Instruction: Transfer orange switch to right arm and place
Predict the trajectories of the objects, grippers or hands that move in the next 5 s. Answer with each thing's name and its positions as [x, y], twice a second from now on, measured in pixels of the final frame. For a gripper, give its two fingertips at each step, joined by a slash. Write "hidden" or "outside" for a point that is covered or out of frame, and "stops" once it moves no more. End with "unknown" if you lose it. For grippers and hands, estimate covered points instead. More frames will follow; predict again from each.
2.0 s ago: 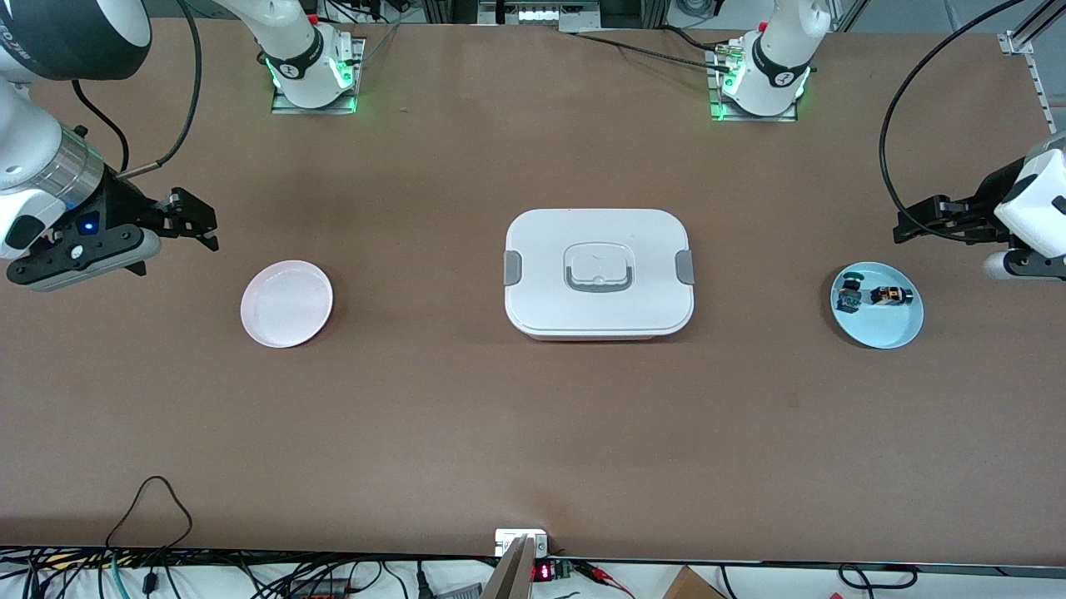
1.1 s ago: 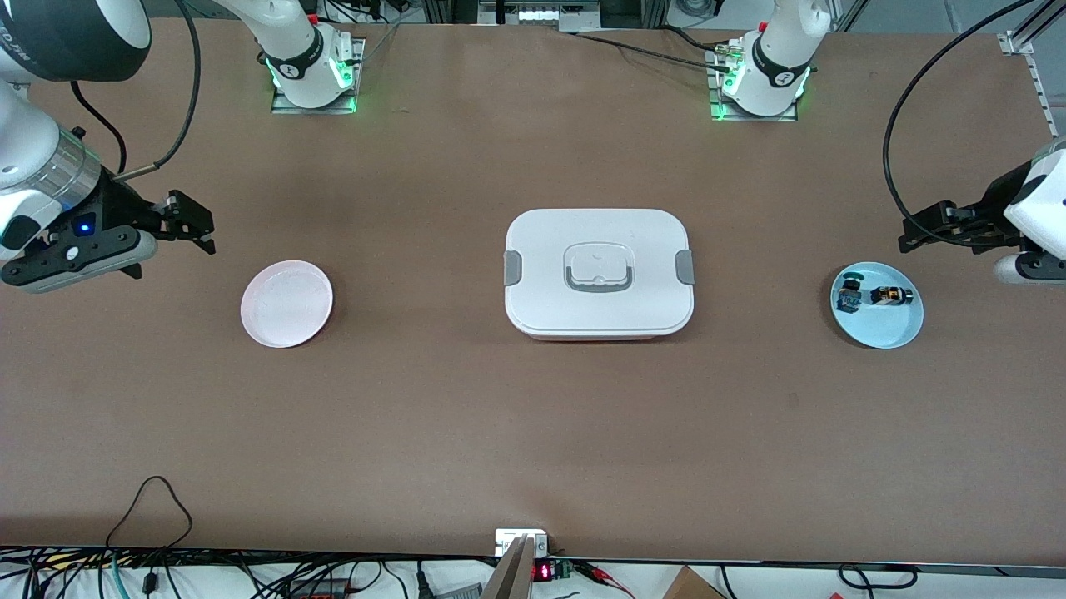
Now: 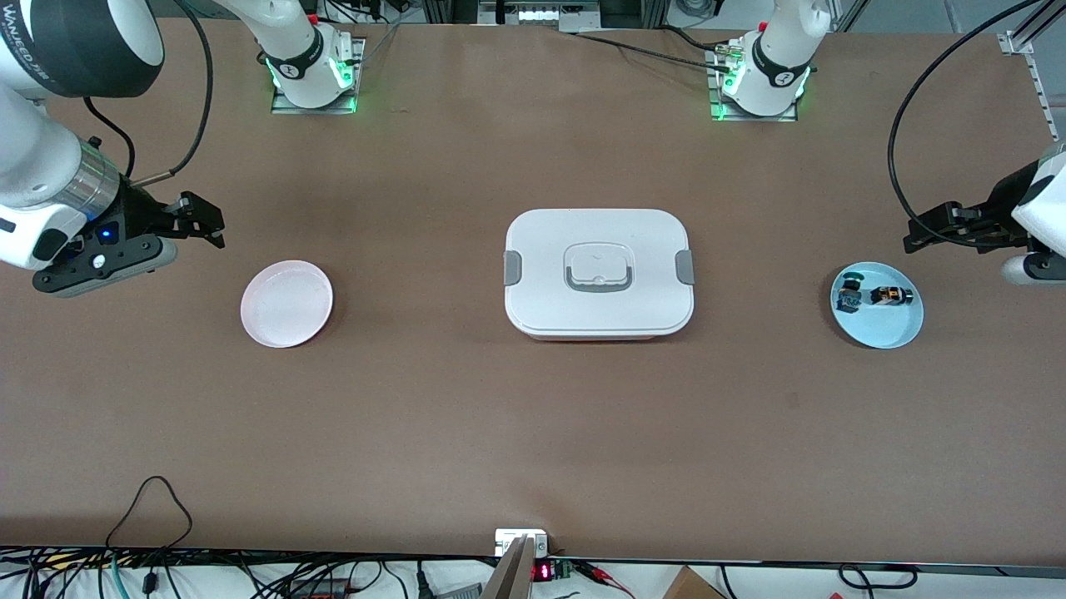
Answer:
robot's left gripper: [908, 246]/[974, 247] [887, 242]/[951, 244] [885, 260]/[945, 260] [868, 261]/[920, 257] [878, 260]/[924, 257] [888, 260]/[930, 258] [873, 274]/[914, 273] [874, 282]/[916, 283] [874, 288]/[916, 290] [872, 292]/[913, 294] [873, 296]/[914, 299]
robot's right gripper: [155, 266]/[219, 245] [156, 264]/[219, 243] [155, 263]/[219, 242] [163, 262]/[225, 240] [164, 265]/[227, 243] [165, 264]/[228, 244] [167, 268]/[230, 248] [170, 270]/[233, 251] [176, 275]/[237, 256] stops

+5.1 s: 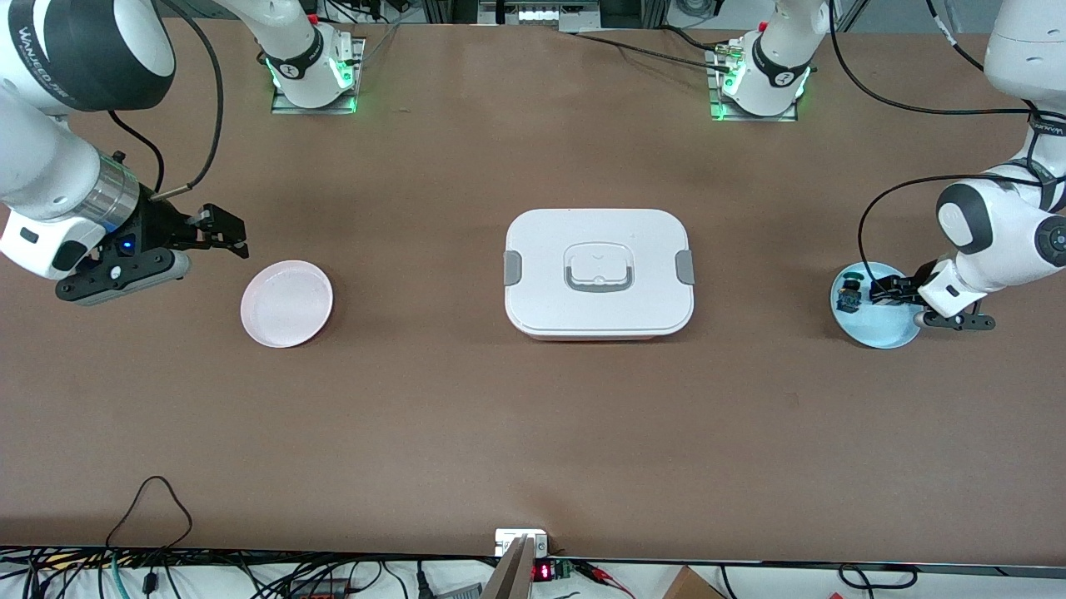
orange and black switch: [891, 296] [891, 296] [892, 295] [893, 293] [908, 288] [921, 284] [903, 286] [874, 293] [831, 272] [779, 248] [718, 232]
robot's left gripper: [873, 296]/[914, 299] [871, 294]/[912, 297] [871, 294]/[909, 297] [873, 294]/[904, 297] [893, 290]/[928, 295] [908, 281]/[948, 289] [883, 281]/[917, 299] [853, 285]/[882, 314] [813, 258]/[830, 299] [767, 214]/[769, 261] [708, 210]/[706, 255]
robot's right gripper: [183, 274]/[243, 255] [185, 273]/[245, 254] [184, 272]/[243, 253] [197, 264]/[254, 243] [245, 239]/[284, 215] [301, 233]/[292, 210] [370, 241]/[344, 225] [492, 248]/[475, 235] [576, 231]/[577, 213] [603, 223]/[610, 204] [608, 223]/[617, 204]

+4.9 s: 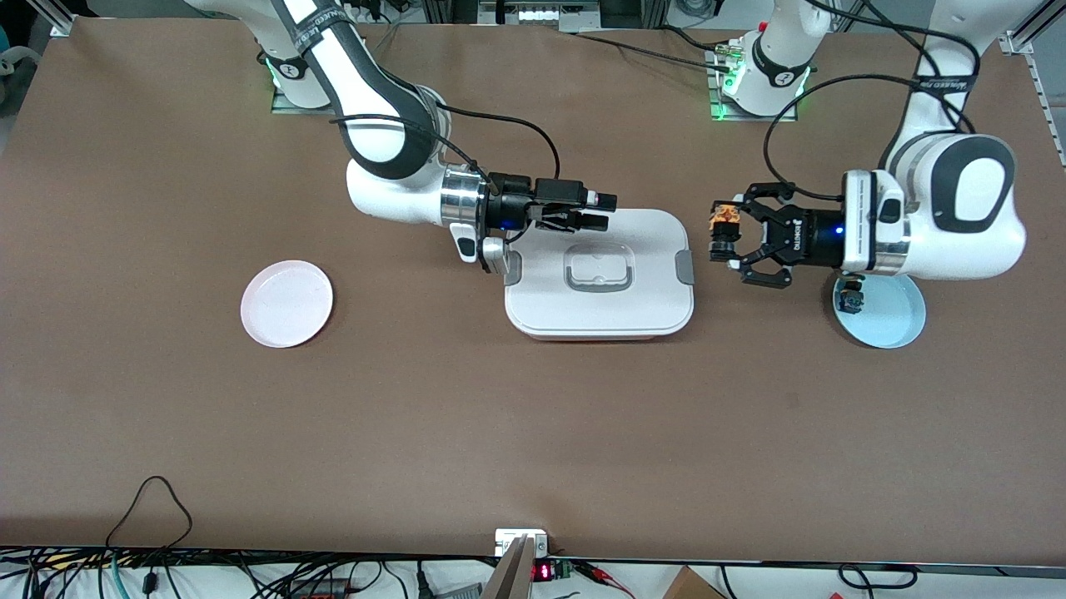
orange and black switch: [723, 231] [679, 230] [643, 220] [630, 214] [628, 216] [592, 239] [491, 255] [364, 244] [284, 242] [254, 261] [279, 282]
robot's left gripper: [713, 209]/[710, 254] [666, 211]/[660, 254] [630, 197]/[621, 240] [622, 193]/[612, 235] [621, 193]/[611, 236] [625, 193]/[615, 251] [643, 202]/[635, 261] [708, 217]/[704, 275] [749, 218]/[744, 273] [784, 209]/[777, 262] [808, 218]/[813, 267]
robot's right gripper: [608, 222]/[617, 204] [610, 226]/[618, 208] [620, 227]/[632, 209] [633, 223]/[642, 211] [638, 222]/[644, 216] [626, 232]/[631, 224] [497, 277]/[498, 269] [378, 251]/[383, 240] [257, 249]/[272, 241] [248, 272]/[265, 268] [272, 291]/[288, 287]

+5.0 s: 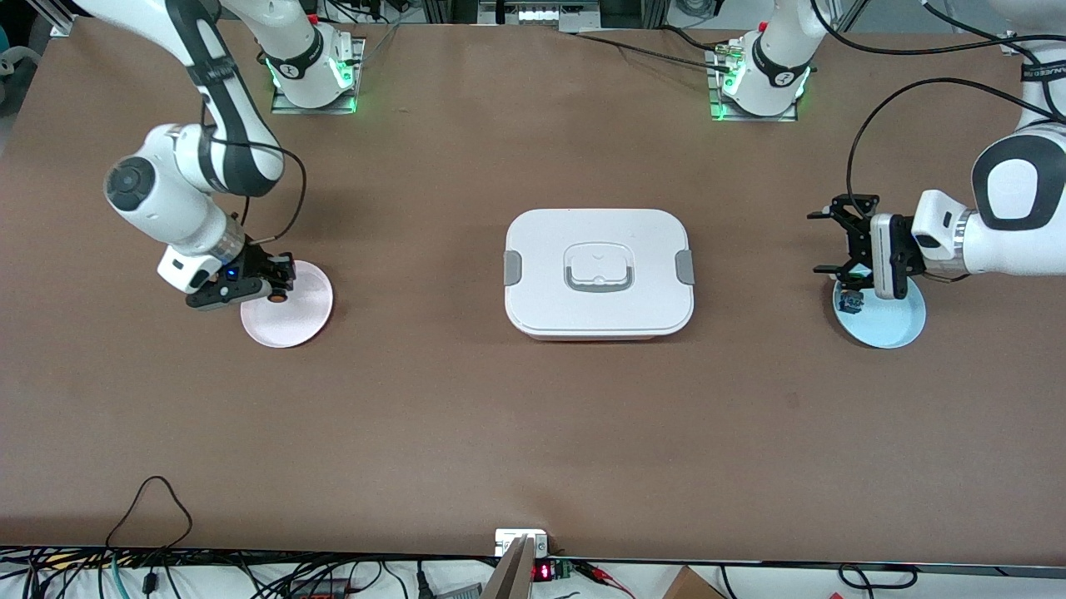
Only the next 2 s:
orange and black switch: [280, 283] [298, 293] stops
robot's left gripper: [810, 219]/[816, 268] [859, 241]/[891, 278] [873, 255]/[915, 284] [887, 239]/[939, 261] [855, 228]/[915, 241]
robot's right gripper: [273, 292]/[289, 288] [289, 302]/[304, 298] [286, 309]/[310, 303] [257, 308]/[301, 298] [170, 231]/[227, 214]

